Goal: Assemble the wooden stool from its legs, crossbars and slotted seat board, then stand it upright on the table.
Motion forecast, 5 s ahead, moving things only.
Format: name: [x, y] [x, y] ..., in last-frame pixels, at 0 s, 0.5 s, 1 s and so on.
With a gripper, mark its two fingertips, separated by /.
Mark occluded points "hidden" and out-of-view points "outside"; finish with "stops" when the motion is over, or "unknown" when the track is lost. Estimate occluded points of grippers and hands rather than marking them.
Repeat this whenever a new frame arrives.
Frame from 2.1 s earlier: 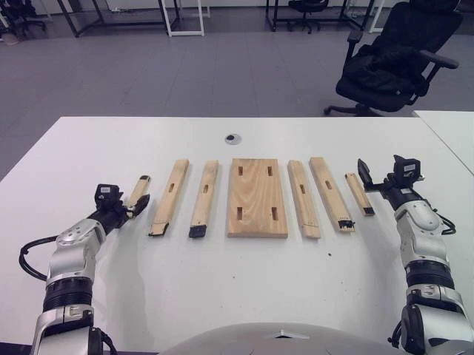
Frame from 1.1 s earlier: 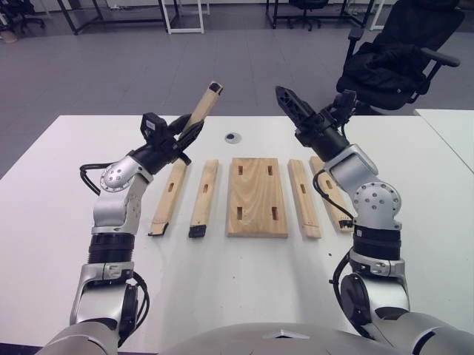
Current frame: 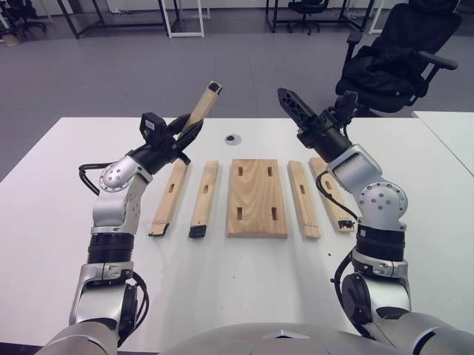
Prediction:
short wooden crossbar: [199, 115] [194, 129] [246, 119] [265, 124] [296, 136] [304, 150] [306, 163] [309, 176] stops
left gripper: [191, 114]/[203, 121] [187, 131]/[200, 135] [236, 121]/[248, 130] [258, 123]/[266, 133] [253, 132]/[265, 147] [244, 132]/[258, 149] [234, 130]/[249, 147] [224, 128]/[241, 145] [226, 130]/[242, 146] [227, 131]/[244, 147] [229, 133]/[246, 149]
right gripper: [278, 89]/[283, 95] [350, 135]/[373, 144] [284, 104]/[297, 110] [267, 94]/[275, 98] [299, 118]/[307, 120] [305, 135]/[314, 136] [305, 149]/[316, 150] [304, 164]/[317, 165] [300, 177]/[319, 175] [296, 190]/[321, 184] [292, 203]/[323, 194]

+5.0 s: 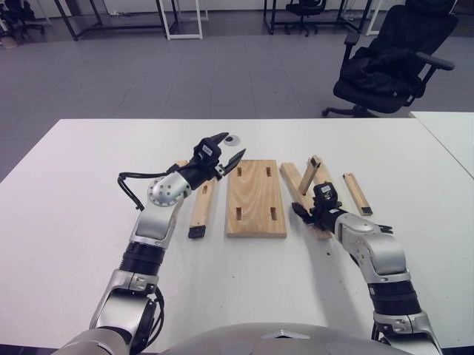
short wooden crossbar: [310, 175] [300, 157] [280, 135] [257, 147] [226, 167] [234, 175] [245, 180] [242, 183] [249, 191] stops
plain wooden leg: [305, 200] [292, 180] [265, 151] [238, 161] [200, 182] [202, 181] [208, 177] [206, 177] [215, 173] stops
slotted wooden seat board: [256, 197] [256, 197] [256, 197] [256, 197] [256, 197] [256, 198] [253, 199] [244, 199] [250, 195] stops
left gripper: [229, 133]/[246, 149] [231, 128]/[243, 137] [236, 121]/[242, 119] [222, 133]/[228, 131] [180, 159]/[188, 155] [185, 157]/[196, 154] [195, 152]/[209, 151] [196, 154]/[210, 153] [207, 151]/[221, 150] [207, 158]/[232, 157] [189, 120]/[228, 121]
right gripper: [292, 203]/[323, 194] [286, 185]/[305, 177] [264, 163]/[280, 149] [264, 176]/[280, 160] [288, 198]/[309, 180] [293, 206]/[314, 188] [288, 210]/[308, 191] [276, 214]/[294, 194] [280, 203]/[299, 184] [256, 195]/[265, 175] [249, 193]/[252, 181]

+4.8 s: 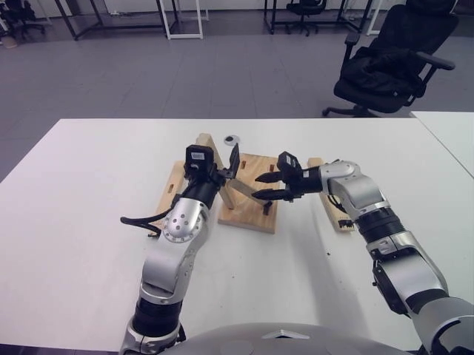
short wooden crossbar: [250, 194] [249, 192] [267, 153] [270, 141] [261, 140] [180, 105] [155, 134] [185, 173] [193, 170] [197, 174] [194, 169]
left gripper: [200, 144]/[237, 143] [173, 84]/[213, 87] [239, 76]/[264, 102] [271, 91]/[283, 114] [271, 103]/[275, 112] [166, 70]/[172, 72] [128, 110]/[136, 108] [165, 155]/[173, 153] [174, 154]/[181, 151] [181, 155]/[188, 153] [178, 151]/[186, 148]
right gripper: [251, 195]/[255, 180] [246, 192]/[249, 184] [265, 155]/[270, 144] [270, 145]/[275, 132] [266, 152]/[270, 135] [289, 146]/[294, 130] [300, 160]/[310, 150] [289, 176]/[299, 167] [286, 178]/[296, 168] stops

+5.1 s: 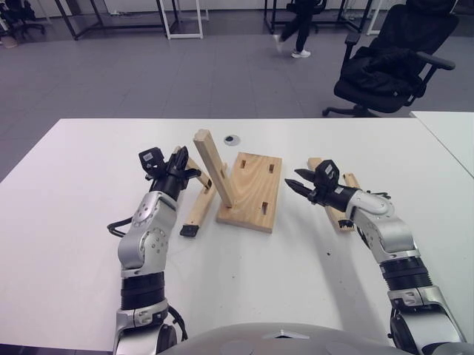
short wooden crossbar: [193, 167] [196, 172] [194, 176] [192, 178] [188, 175] [184, 173] [196, 176] [161, 82] [173, 26] [185, 21] [197, 26]
wooden leg with black taped end: [205, 198] [205, 200] [197, 203] [197, 202] [194, 201] [190, 200] [196, 201] [187, 106] [208, 57] [221, 51] [231, 54]
left gripper: [177, 149]/[185, 146] [185, 154]/[194, 152] [189, 160]/[200, 158] [189, 165]/[201, 164] [183, 183]/[203, 184] [176, 200]/[205, 203] [182, 203]/[201, 208] [168, 125]/[189, 130] [185, 77]/[209, 87] [194, 71]/[218, 82] [201, 72]/[224, 86]
right gripper: [284, 179]/[294, 170] [283, 180]/[293, 170] [283, 180]/[293, 171] [283, 181]/[292, 171] [282, 180]/[291, 170] [281, 178]/[290, 169] [279, 180]/[288, 171] [285, 80]/[295, 82] [259, 11]/[270, 12] [256, 0]/[266, 0] [255, 0]/[266, 0]

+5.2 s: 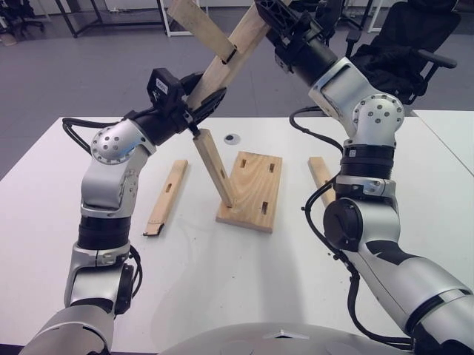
short wooden crossbar: [201, 28] [255, 39] [286, 65] [312, 94] [304, 138] [282, 163] [274, 169] [273, 172] [274, 171] [281, 167] [283, 162]
plain wooden leg: [215, 169] [215, 169] [221, 172] [229, 175] [233, 177] [237, 176] [240, 176] [239, 177] [242, 176] [250, 173] [253, 168]
wooden leg with black taped end: [236, 55] [275, 70] [307, 90] [338, 112] [333, 151] [315, 167] [308, 166] [307, 169] [307, 168] [313, 164] [314, 158]
slotted wooden seat board: [251, 192] [251, 192] [253, 191] [257, 191] [258, 191] [260, 191] [261, 190] [261, 191] [261, 189] [264, 186] [265, 181]
left gripper: [204, 73]/[226, 88] [180, 53]/[210, 78] [191, 99]/[217, 125] [211, 160]/[230, 187] [220, 185]/[236, 212] [220, 182]/[237, 209] [203, 149]/[226, 175] [193, 99]/[225, 127] [225, 92]/[256, 123] [237, 93]/[269, 122] [240, 92]/[273, 119]
right gripper: [254, 0]/[265, 0] [307, 27]/[318, 29] [341, 53]/[351, 55] [369, 79]/[380, 81] [356, 117]/[367, 119] [326, 132]/[341, 134] [313, 131]/[331, 134] [311, 137]/[331, 139] [305, 146]/[329, 146] [314, 136]/[341, 133] [312, 123]/[331, 110]

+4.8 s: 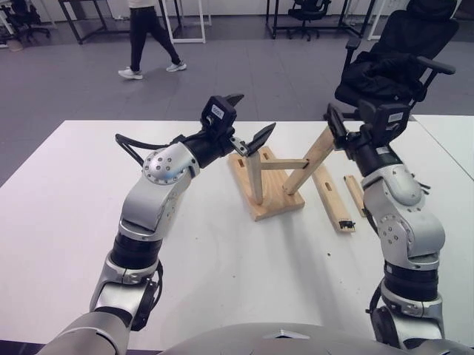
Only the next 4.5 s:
short wooden crossbar: [284, 164] [281, 158] [281, 159] [282, 160] [285, 163] [288, 163] [298, 173] [292, 156] [292, 156] [296, 157]
plain wooden leg: [254, 170] [251, 165] [251, 165] [252, 166] [254, 166] [258, 167] [263, 169] [261, 163] [261, 162] [268, 161]
wooden leg with black taped end: [315, 160] [312, 155] [312, 155] [313, 156] [316, 158] [318, 158] [331, 171] [321, 147] stops
slotted wooden seat board: [265, 183] [264, 177] [264, 178] [265, 178] [266, 179] [267, 180] [281, 184] [269, 172] stops
left gripper: [244, 95]/[276, 123] [236, 88]/[268, 114] [236, 90]/[268, 116] [237, 92]/[269, 117] [240, 92]/[271, 114] [247, 92]/[279, 112] [250, 89]/[284, 109] [241, 87]/[273, 106] [231, 91]/[267, 105] [235, 90]/[272, 104]
right gripper: [330, 104]/[361, 101] [285, 152]/[286, 122] [277, 156]/[274, 139] [271, 160]/[266, 154] [274, 162]/[270, 156] [278, 165]/[273, 158] [287, 197]/[275, 183] [277, 132]/[267, 107] [286, 84]/[311, 67] [276, 107]/[297, 89]

